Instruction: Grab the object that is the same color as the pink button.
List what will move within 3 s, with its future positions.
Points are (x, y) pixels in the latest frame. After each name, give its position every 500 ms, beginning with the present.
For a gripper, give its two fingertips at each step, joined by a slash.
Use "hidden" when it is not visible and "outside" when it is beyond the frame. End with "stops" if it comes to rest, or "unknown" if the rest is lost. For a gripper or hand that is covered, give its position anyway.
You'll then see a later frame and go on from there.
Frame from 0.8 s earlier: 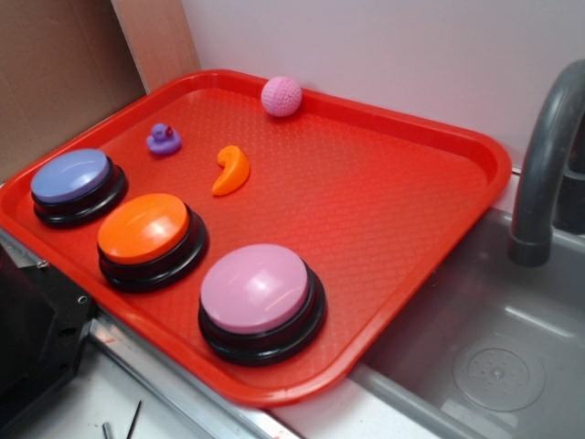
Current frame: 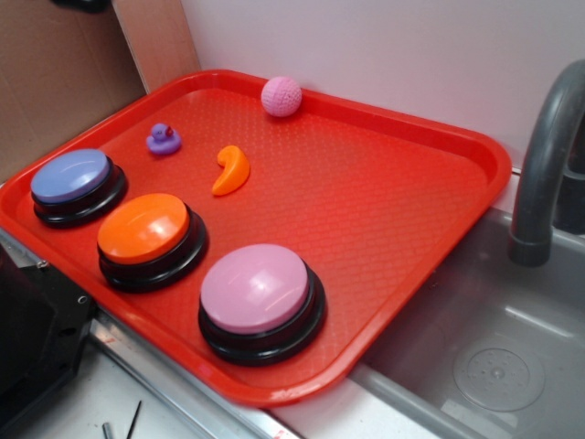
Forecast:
pink textured ball: (282, 96) (282, 96) (282, 96) (282, 97) (287, 101) (265, 74) (225, 27)
robot's right gripper: outside/(98, 5) (159, 29)/(217, 41) (208, 53)/(264, 64) (240, 84)/(289, 88) (265, 104)/(307, 107) (250, 93)/(283, 97) (214, 37)/(252, 39)

